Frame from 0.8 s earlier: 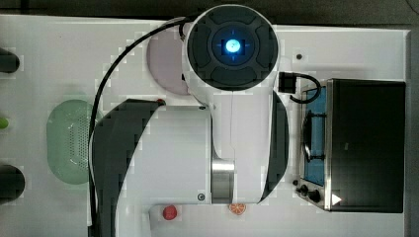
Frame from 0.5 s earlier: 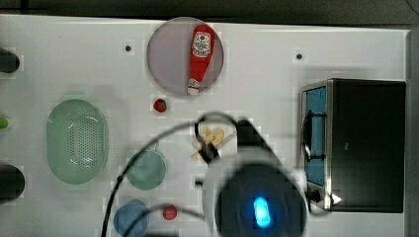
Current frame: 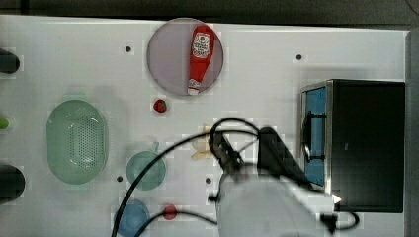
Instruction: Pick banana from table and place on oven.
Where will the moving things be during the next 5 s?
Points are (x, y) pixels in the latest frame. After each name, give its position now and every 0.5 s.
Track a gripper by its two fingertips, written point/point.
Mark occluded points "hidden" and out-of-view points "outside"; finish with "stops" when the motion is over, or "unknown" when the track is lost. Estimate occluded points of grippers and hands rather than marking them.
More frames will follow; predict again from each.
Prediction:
peeled toy banana: (208, 142) (208, 142) (208, 142) (208, 142) hidden hidden hidden (266, 112) (349, 133) hidden hidden
gripper: (250, 187)/(224, 148) (226, 162)/(206, 134) (224, 166)/(208, 143) (221, 152)/(205, 130) (216, 154)/(205, 139) (208, 143)/(200, 134) (215, 133)/(208, 123) (254, 123)/(244, 105) (371, 144)/(362, 128) (380, 166)/(368, 153) (383, 156)/(354, 133)

